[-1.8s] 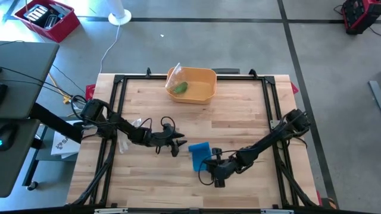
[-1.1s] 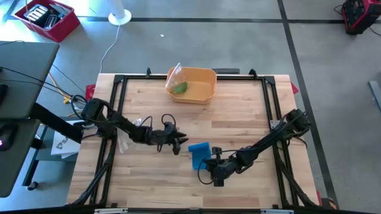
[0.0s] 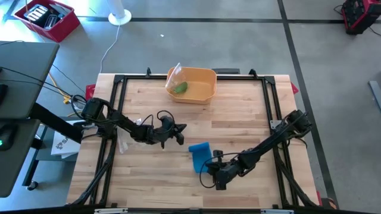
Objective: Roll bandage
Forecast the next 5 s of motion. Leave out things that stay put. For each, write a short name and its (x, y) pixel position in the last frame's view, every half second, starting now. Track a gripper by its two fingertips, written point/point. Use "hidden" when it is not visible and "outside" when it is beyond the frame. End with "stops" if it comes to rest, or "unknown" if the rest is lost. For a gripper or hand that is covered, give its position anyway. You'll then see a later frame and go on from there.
blue elastic bandage: (202, 157) (202, 157) (204, 158) (206, 157) (213, 171) (221, 204) (217, 195) (211, 161) (217, 150) (217, 161) (218, 169)
robot's left gripper: (186, 125)/(186, 125) (192, 136)/(192, 136) (199, 146)/(200, 151) (199, 141)/(200, 146) (200, 133)/(202, 137) (198, 127)/(201, 130) (202, 138)/(203, 143) (194, 131)/(196, 136) (195, 136)/(197, 141) (213, 154)/(213, 159) (213, 154)/(212, 160)
robot's right gripper: (207, 171)/(207, 171) (208, 172)/(208, 172) (213, 173)/(213, 173) (213, 174)/(213, 174) (218, 184)/(218, 184) (218, 189)/(218, 189) (216, 187)/(216, 187) (218, 152)/(218, 152) (215, 169)/(215, 169) (217, 180)/(217, 180) (219, 184)/(219, 184)

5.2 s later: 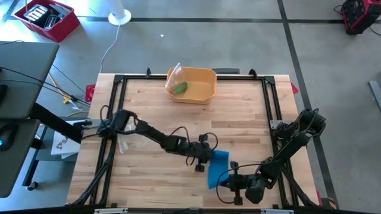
blue elastic bandage: (218, 168) (222, 163) (223, 167) (223, 169) (223, 171) (227, 177) (227, 177) (227, 177) (227, 177) (228, 176) (230, 175)
robot's left gripper: (215, 152)/(215, 157) (218, 139)/(219, 143) (214, 136)/(216, 140) (215, 139)/(216, 144) (215, 139)/(216, 144) (215, 139)/(216, 143) (219, 162)/(219, 165) (226, 160)/(225, 160) (224, 154)/(224, 154) (224, 145)/(224, 145) (223, 147)/(223, 147)
robot's right gripper: (219, 185)/(219, 185) (220, 187)/(220, 187) (226, 200)/(226, 200) (226, 200)/(226, 200) (228, 200)/(228, 197) (236, 209)/(234, 201) (235, 204)/(234, 196) (230, 199)/(230, 190) (226, 191)/(226, 189) (235, 203)/(235, 203) (239, 208)/(239, 208)

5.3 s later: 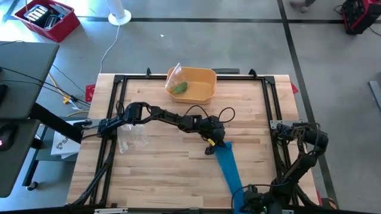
blue elastic bandage: (231, 175) (233, 175) (232, 175) (229, 174) (227, 170) (226, 164) (226, 163) (227, 166) (227, 169) stops
robot's right gripper: (242, 212)/(242, 212) (245, 213)/(245, 213) (243, 207)/(243, 207) (232, 198)/(232, 195) (236, 200)/(236, 191) (221, 163)/(222, 162) (235, 196)/(235, 196) (225, 184)/(225, 184) (224, 187)/(224, 187) (222, 159)/(222, 159) (222, 162)/(222, 162)

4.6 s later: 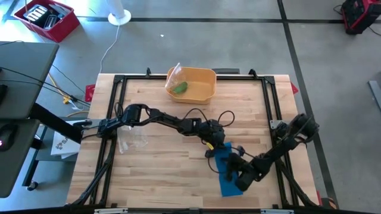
blue elastic bandage: (227, 170) (227, 171) (227, 169) (228, 174) (228, 177) (229, 176) (228, 178) (226, 176) (224, 173) (223, 173) (221, 176)
robot's left gripper: (225, 148)/(225, 148) (222, 156)/(222, 157) (224, 141)/(224, 141) (219, 135)/(219, 135) (218, 166)/(218, 166) (220, 157)/(220, 157) (214, 143)/(214, 143) (216, 162)/(216, 162) (216, 158)/(216, 158) (212, 148)/(212, 148) (210, 140)/(210, 140)
robot's right gripper: (222, 160)/(222, 160) (222, 162)/(222, 162) (222, 164)/(222, 164) (225, 174)/(225, 174) (223, 170)/(223, 170) (223, 170)/(223, 170) (222, 175)/(222, 175) (219, 171)/(219, 171) (216, 168)/(216, 168) (217, 173)/(217, 173) (221, 180)/(221, 180)

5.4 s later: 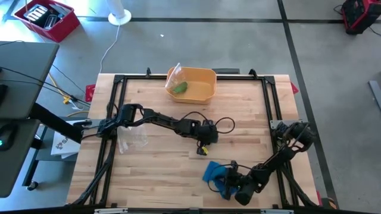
robot's left gripper: (211, 141)/(211, 141) (211, 167)/(211, 168) (213, 166)/(213, 166) (208, 158)/(208, 158) (207, 158)/(207, 158) (207, 158)/(207, 158) (206, 159)/(206, 159) (206, 159)/(206, 159) (188, 170)/(188, 170) (190, 170)/(190, 170) (196, 155)/(196, 155)
robot's right gripper: (215, 177)/(215, 177) (214, 174)/(214, 174) (217, 179)/(217, 179) (226, 190)/(226, 190) (224, 187)/(224, 187) (217, 181)/(218, 179) (221, 162)/(222, 156) (216, 158)/(216, 152) (210, 157)/(210, 150) (207, 161)/(206, 155) (207, 162)/(206, 158)

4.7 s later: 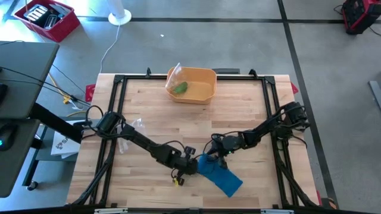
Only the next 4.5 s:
blue elastic bandage: (220, 175) (215, 175) (208, 167) stops
robot's left gripper: (193, 167)/(193, 167) (193, 146)/(193, 146) (176, 156)/(176, 156) (180, 160)/(180, 160) (185, 152)/(185, 154) (189, 152)/(191, 154) (181, 152)/(184, 153) (184, 153)/(187, 153) (183, 152)/(186, 152) (188, 155)/(191, 155)
robot's right gripper: (207, 161)/(206, 156) (206, 158)/(206, 157) (207, 148)/(207, 148) (208, 155)/(208, 153) (208, 162)/(209, 156) (208, 161)/(209, 155) (208, 161)/(208, 155) (207, 160)/(208, 154) (207, 159)/(208, 153) (211, 160)/(212, 154)

